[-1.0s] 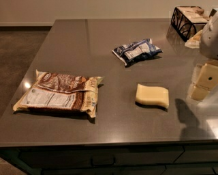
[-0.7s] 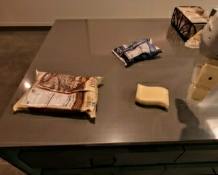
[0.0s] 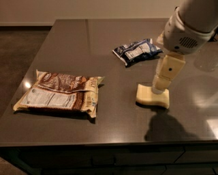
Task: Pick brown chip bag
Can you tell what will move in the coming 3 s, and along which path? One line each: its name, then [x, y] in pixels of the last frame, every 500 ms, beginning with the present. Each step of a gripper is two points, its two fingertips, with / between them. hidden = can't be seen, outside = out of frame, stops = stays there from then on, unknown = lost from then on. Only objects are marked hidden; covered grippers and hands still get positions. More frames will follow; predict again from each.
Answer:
brown chip bag: [61, 93] [61, 93] [61, 93] [60, 93] [59, 93] [61, 88] [67, 80]
robot gripper: [157, 92]/[158, 41] [125, 98]/[128, 46] [100, 105]/[105, 53] [84, 112]/[90, 62] [76, 114]/[83, 71] [77, 105]/[82, 84] [84, 90]/[86, 83]

